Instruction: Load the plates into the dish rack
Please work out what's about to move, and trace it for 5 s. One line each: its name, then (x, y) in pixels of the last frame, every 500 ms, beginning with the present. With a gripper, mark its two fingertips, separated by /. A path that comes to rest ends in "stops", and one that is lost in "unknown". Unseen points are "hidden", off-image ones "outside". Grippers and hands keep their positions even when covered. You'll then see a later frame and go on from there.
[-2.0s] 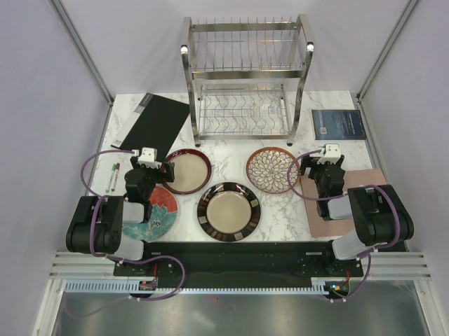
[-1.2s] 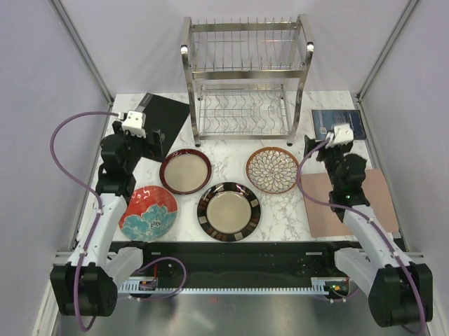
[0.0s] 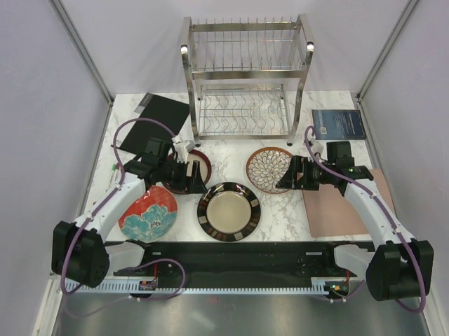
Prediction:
cream plate with dark striped rim: (229, 211) (229, 211) (230, 213) (232, 215) (234, 217) (235, 215) (237, 214) (238, 215) (237, 211) (234, 172) (246, 106)
robot's left gripper: (192, 188)/(206, 191) (190, 213)/(202, 210) (202, 211)/(206, 210) (209, 210)/(209, 210) (209, 214)/(209, 214) (209, 215)/(209, 215) (210, 224)/(210, 224) (211, 222)/(211, 222) (209, 220)/(209, 220) (194, 169)/(206, 175) (153, 122)/(174, 130)
robot's right gripper: (277, 185)/(292, 187) (263, 199)/(276, 203) (259, 203)/(272, 208) (251, 209)/(263, 213) (248, 213)/(259, 219) (248, 208)/(258, 212) (247, 202)/(255, 203) (248, 209)/(254, 208) (251, 207)/(251, 207) (252, 165)/(252, 165) (266, 101)/(266, 101)

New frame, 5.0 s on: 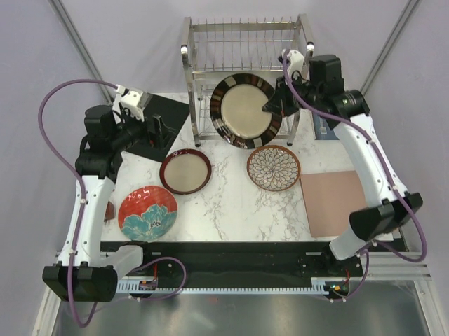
cream plate with dark striped rim: (246, 111) (257, 43) (284, 21) (296, 23) (291, 28) (294, 29) (297, 30) stops
robot's left gripper: (154, 121)/(175, 130) (162, 138)/(180, 144) (165, 136)/(181, 139) (165, 135)/(182, 137) (167, 137)/(183, 139) (166, 139)/(182, 139) (164, 133)/(180, 133) (174, 114)/(175, 114) (175, 112)/(175, 112) (191, 120)/(191, 120) (195, 120)/(195, 120)
robot's right gripper: (265, 106)/(265, 106) (282, 34)/(282, 34) (303, 22)/(303, 22) (312, 18)/(312, 18) (302, 32)/(302, 32) (301, 31)/(305, 31) (303, 19)/(321, 21) (353, 28)/(380, 34) (307, 128)/(307, 128) (286, 125)/(286, 125) (288, 113)/(288, 113)

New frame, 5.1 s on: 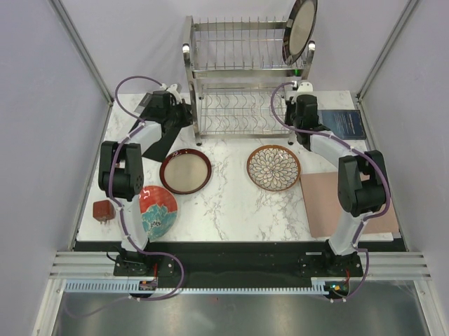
petal-patterned plate with orange rim: (274, 167) (274, 167) (274, 167) (274, 167) (274, 168) (269, 171) (258, 175) (258, 173) (260, 175) (265, 171) (270, 95)
robot's left gripper: (197, 120)/(197, 120) (171, 130)/(182, 126) (207, 163)/(221, 160) (235, 173)/(248, 171) (250, 169)/(260, 168) (252, 168)/(252, 168) (234, 172)/(234, 172) (237, 167)/(237, 167) (239, 168)/(239, 168) (230, 164)/(242, 165) (182, 123)/(204, 134)
robot's right gripper: (290, 112)/(290, 112) (280, 119)/(289, 117) (301, 143)/(317, 142) (298, 166)/(308, 165) (294, 171)/(301, 171) (294, 170)/(302, 170) (290, 168)/(297, 167) (277, 171)/(283, 169) (269, 170)/(271, 169) (274, 168)/(276, 167) (284, 102)/(287, 100)

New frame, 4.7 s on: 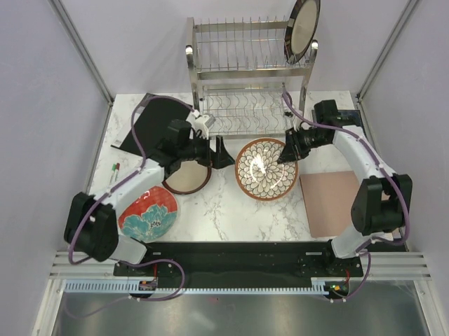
petal-patterned plate with orange rim: (267, 169) (272, 58) (256, 20) (280, 17) hidden hidden (286, 25) (288, 26) (291, 26) stops
robot's left gripper: (218, 156)/(233, 161) (172, 124)/(196, 133) (168, 127)/(193, 135) (171, 134)/(194, 143) (172, 133)/(196, 141) (174, 136)/(197, 144) (175, 138)/(198, 145) (176, 135)/(198, 143) (175, 135)/(198, 142) (174, 134)/(197, 142) (144, 136)/(169, 140)
robot's right gripper: (278, 161)/(279, 160) (293, 60)/(296, 58) (278, 20)/(282, 20) (295, 10)/(299, 10) (308, 13)/(313, 13) (299, 25)/(302, 25) (298, 29)/(302, 29) (298, 28)/(302, 27) (302, 27)/(305, 27) (294, 16)/(304, 16) (303, 35)/(320, 35)

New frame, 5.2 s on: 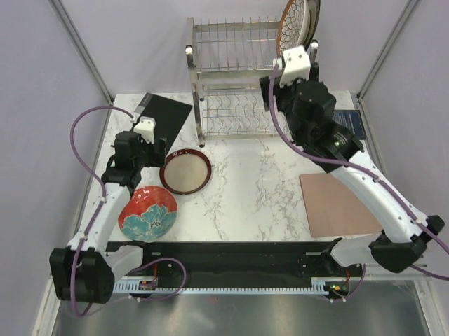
cream plate with dark red rim: (185, 171) (185, 171) (185, 171) (196, 172) (203, 174) (209, 176) (215, 179) (226, 176) (238, 92) (262, 18) (272, 19)
robot's left gripper: (140, 149)/(163, 153) (150, 166)/(168, 165) (162, 171)/(170, 170) (173, 171)/(173, 171) (182, 172)/(182, 172) (188, 175)/(188, 175) (192, 177)/(192, 177) (179, 168)/(190, 166) (143, 144)/(158, 141) (143, 133)/(157, 129) (148, 142)/(162, 138)
robot's right gripper: (270, 83)/(299, 75) (241, 165)/(258, 158) (227, 165)/(240, 167) (222, 171)/(231, 176) (219, 168)/(226, 174) (215, 170)/(219, 176) (223, 181)/(225, 182) (233, 176)/(235, 176) (242, 93)/(246, 91) (269, 20)/(276, 19) (273, 19)/(280, 18)

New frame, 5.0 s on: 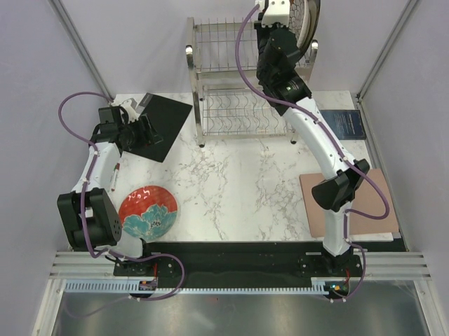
cream plate with dark red rim: (272, 19) (280, 20) (285, 23) (280, 26) (281, 27) stops
robot's left gripper: (148, 142)/(162, 138) (149, 138)/(162, 134) (151, 139)/(163, 134) (152, 140)/(164, 136) (152, 141)/(165, 137) (153, 142)/(165, 137) (147, 140)/(162, 136) (117, 166)/(132, 163) (115, 184)/(130, 184) (115, 180)/(130, 180) (116, 174)/(131, 173)
robot's right gripper: (273, 18)/(280, 18) (286, 18)/(293, 17) (286, 24)/(293, 24) (280, 34)/(287, 33) (280, 32)/(286, 32) (281, 25)/(293, 25) (288, 16)/(304, 15) (275, 83)/(298, 74) (207, 178)/(214, 173) (173, 193)/(178, 190) (166, 199)/(172, 196)

